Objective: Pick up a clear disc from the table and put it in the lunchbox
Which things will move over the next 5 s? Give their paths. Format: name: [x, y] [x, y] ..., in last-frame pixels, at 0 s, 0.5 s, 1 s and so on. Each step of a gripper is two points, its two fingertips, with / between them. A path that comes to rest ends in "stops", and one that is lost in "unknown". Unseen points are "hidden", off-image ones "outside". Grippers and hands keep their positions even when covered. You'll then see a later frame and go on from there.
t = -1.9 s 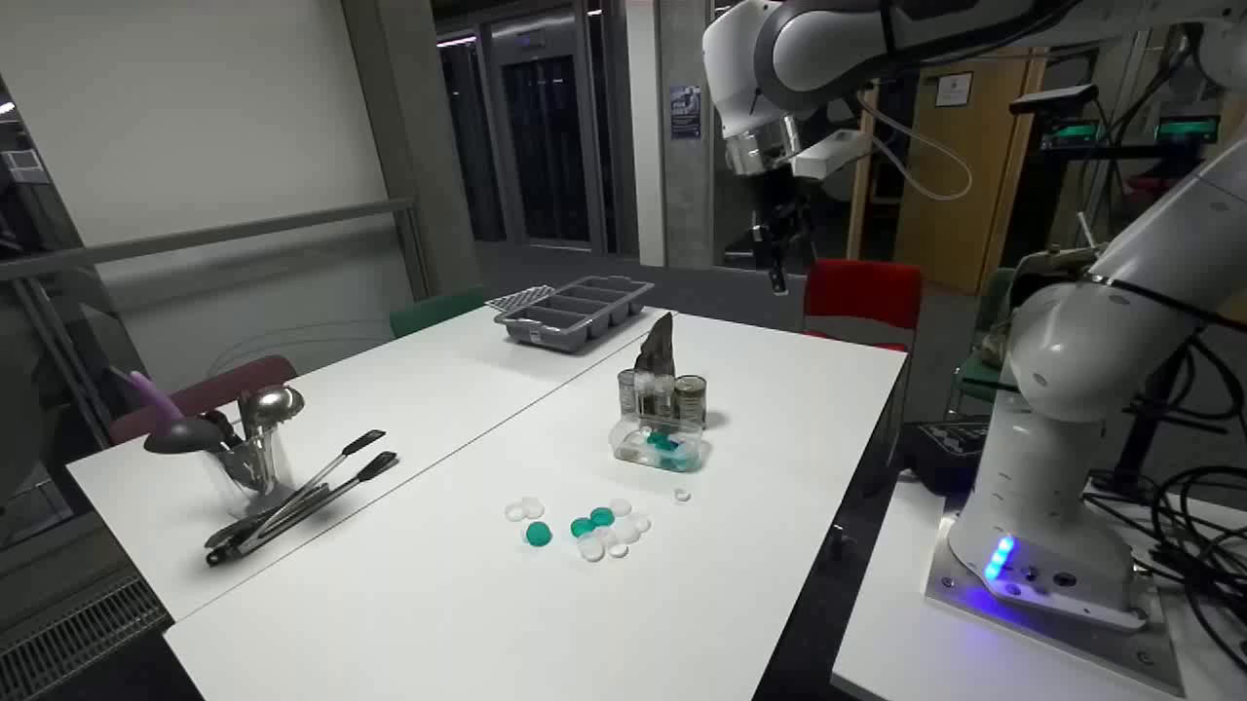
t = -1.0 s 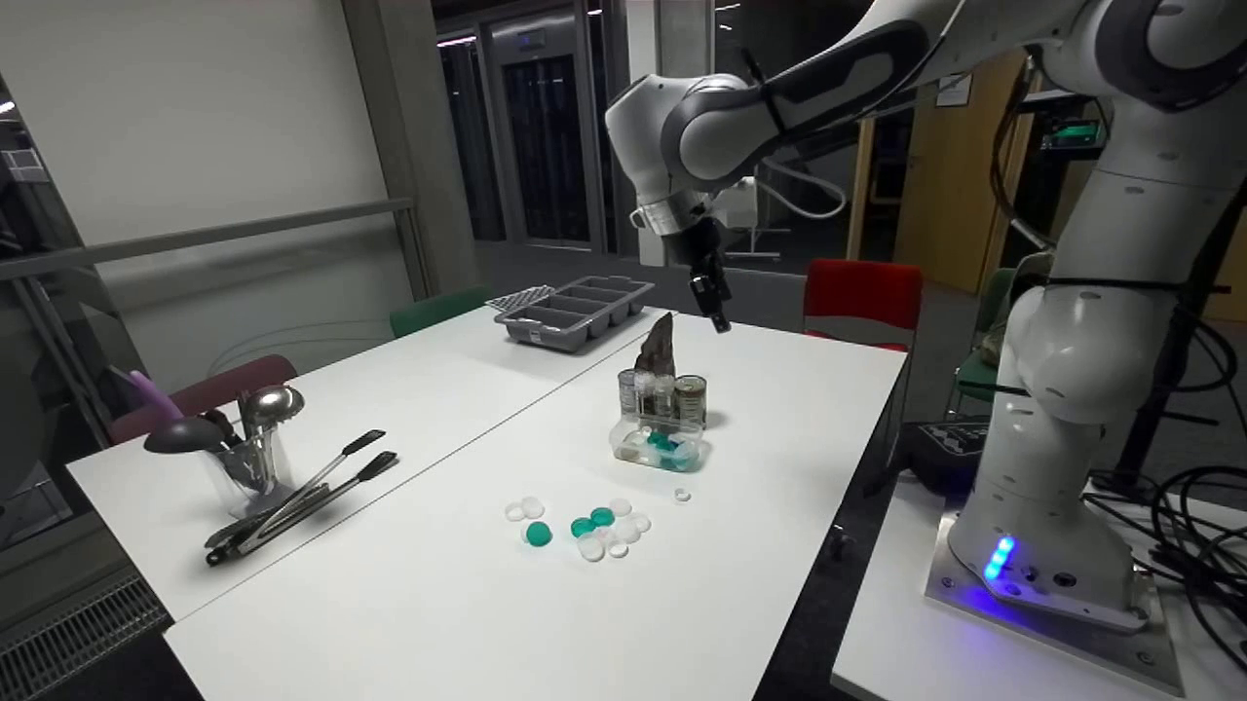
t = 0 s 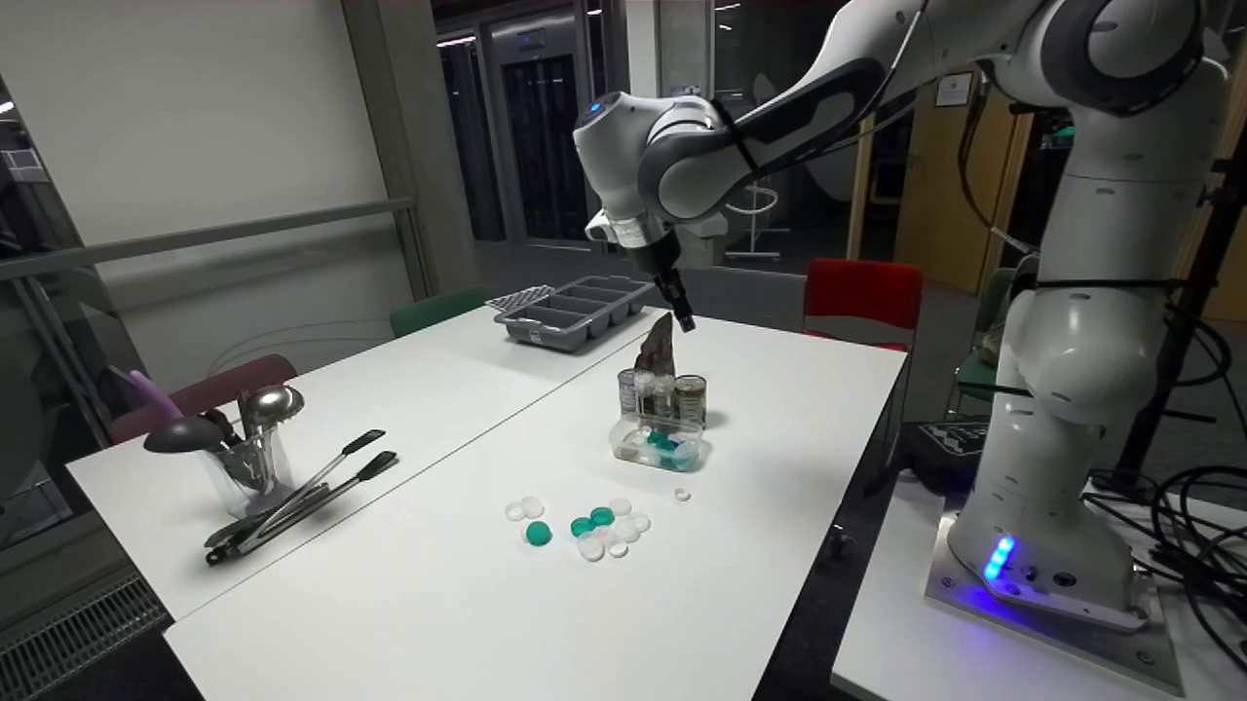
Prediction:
gripper: [673, 298]/[688, 328] [623, 330]/[650, 354] [566, 375]/[599, 396] [563, 404]/[590, 418] [570, 406]/[591, 419] [576, 424]/[594, 437] [582, 445]/[597, 461] [574, 461]/[598, 478] [559, 478]/[587, 492] [550, 486]/[579, 502] [540, 496]/[569, 515]

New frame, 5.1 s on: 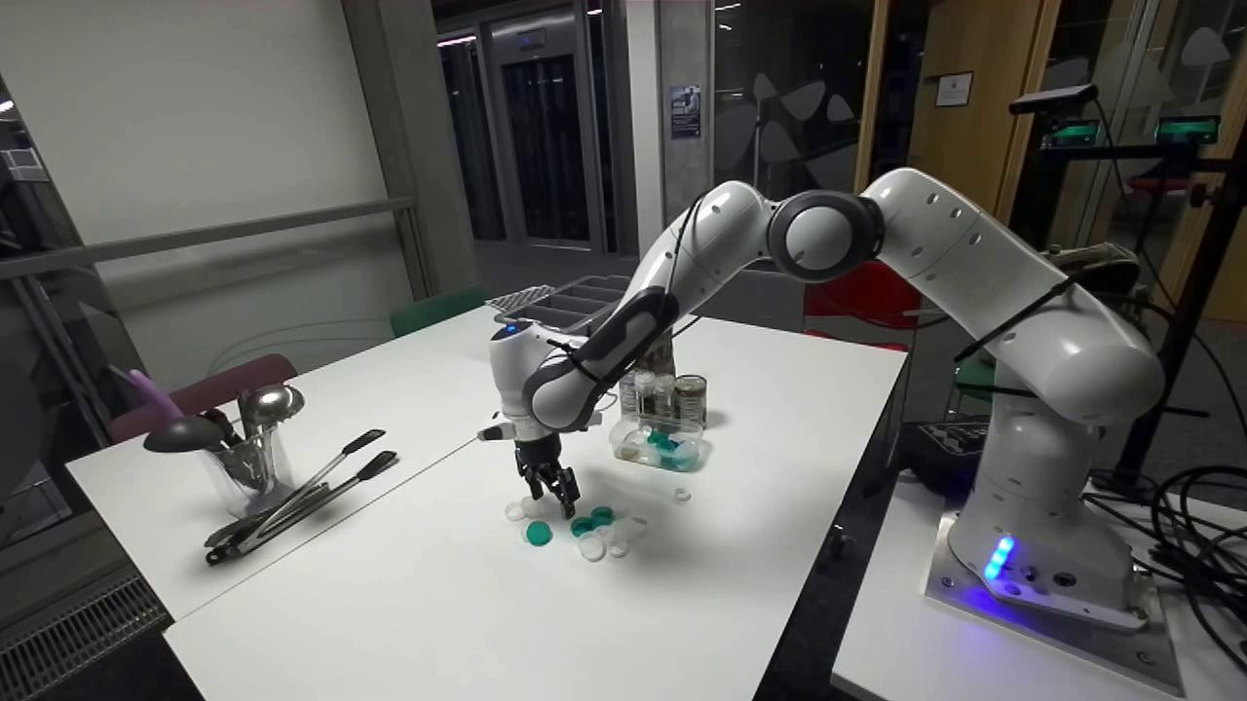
gripper: [540, 497]/[569, 516] [540, 497]/[569, 516] [534, 491]/[564, 510] [529, 486]/[559, 504] [532, 476]/[563, 491] [526, 481]/[562, 489] [520, 486]/[559, 489] [512, 486]/[553, 486] [504, 493]/[548, 490] [502, 498]/[548, 492] [510, 504]/[547, 498]

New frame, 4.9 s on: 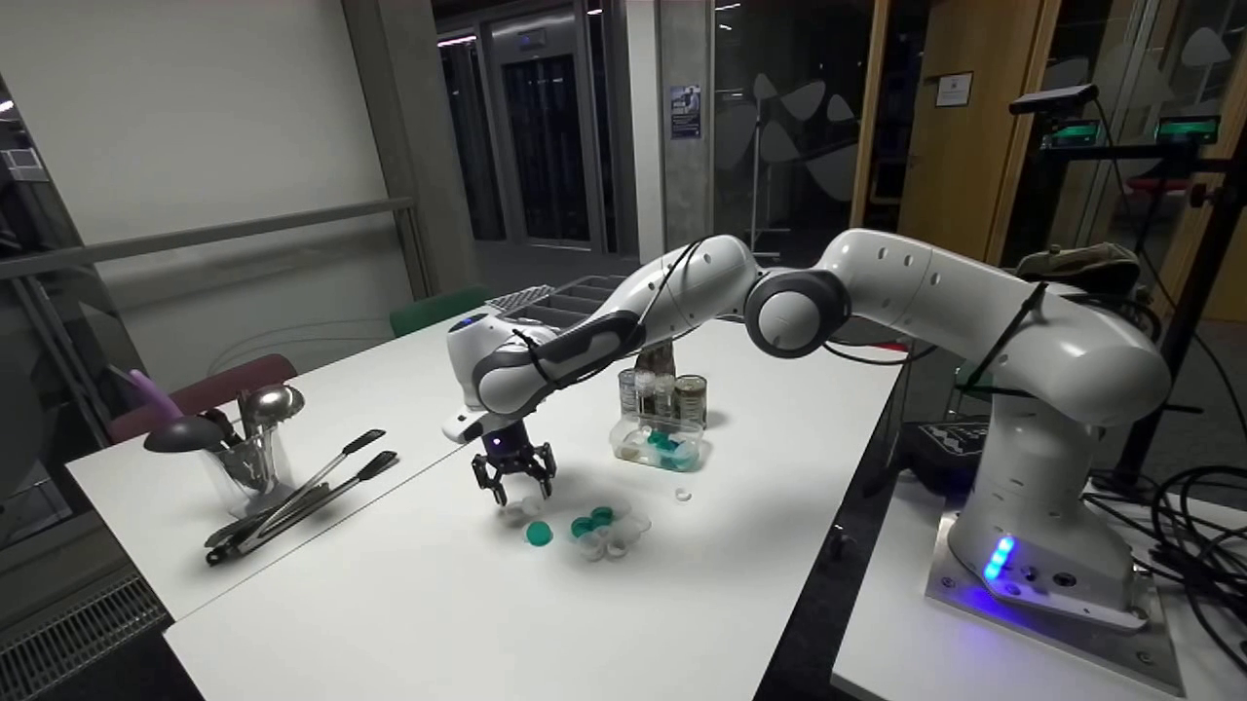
clear disc: [532, 506] [532, 506] [532, 506] [534, 505] [542, 493] [559, 489] [557, 505] [569, 517] [613, 515] [667, 482] [679, 411]
green disc: [583, 528] [583, 528] [583, 528] [583, 528] [583, 528] [583, 528] [583, 528] [587, 529] [602, 536] stops
clear disc: [604, 535] [604, 535] [604, 535] [604, 535] [604, 535] [604, 535] [604, 535] [608, 537] [621, 547] stops
small clear disc: [618, 549] [618, 549] [618, 549] [618, 549] [618, 549] [618, 549] [618, 549] [622, 552] [636, 562] stops
gripper: [507, 502]/[548, 496] [515, 505]/[543, 500] [525, 505]/[534, 503] [529, 504]/[530, 504] [534, 488]/[534, 489] [557, 485]/[558, 485] [553, 500]/[554, 501] [558, 511]/[559, 511] [603, 512]/[603, 513] [661, 478]/[662, 479] [674, 396]/[675, 397]

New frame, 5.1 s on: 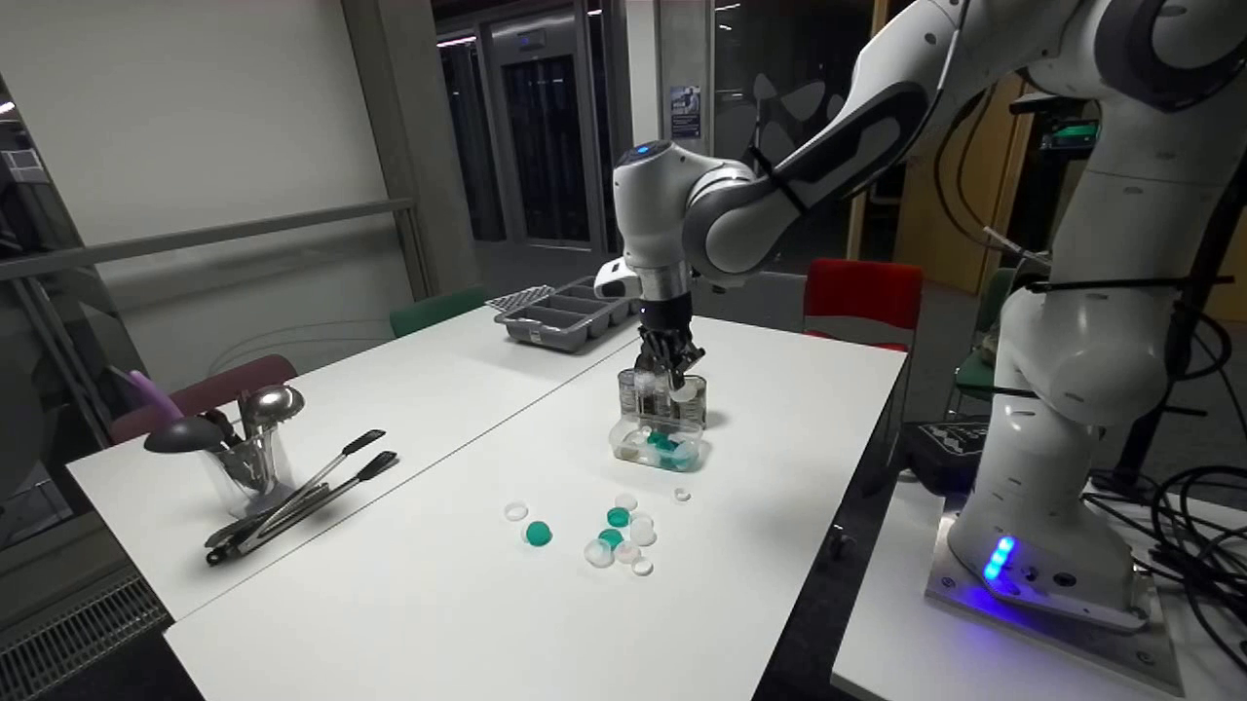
clear disc: [682, 391] [675, 394] [664, 399] [662, 401] [662, 397] [655, 401] [653, 404] [653, 402] [656, 399] [653, 417] [650, 433]
gripper: [675, 386]/[675, 387] [669, 392]/[670, 392] [656, 397]/[656, 397] [654, 399]/[655, 400] [655, 394]/[656, 394] [649, 400]/[650, 400] [645, 405]/[646, 405] [651, 396]/[652, 397] [652, 395]/[652, 396] [650, 395]/[653, 397] [643, 389]/[659, 403]

